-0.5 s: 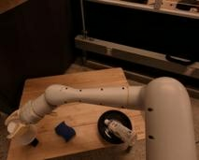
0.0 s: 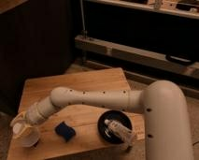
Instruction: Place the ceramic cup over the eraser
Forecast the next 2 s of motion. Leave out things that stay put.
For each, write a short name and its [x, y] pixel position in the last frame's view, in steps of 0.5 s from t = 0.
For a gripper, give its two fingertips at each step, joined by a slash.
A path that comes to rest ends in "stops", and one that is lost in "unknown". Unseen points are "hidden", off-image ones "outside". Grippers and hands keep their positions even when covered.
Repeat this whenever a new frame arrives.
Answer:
white ceramic cup: [27, 135] [25, 136] [29, 134] [34, 133] [44, 121]
black eraser: [34, 142] [34, 142] [34, 142] hidden [40, 129]
small orange stick: hidden [44, 105] [44, 105] [42, 102] [31, 87]
robot's right gripper: [13, 132]/[12, 124] [14, 139]/[13, 117] stops

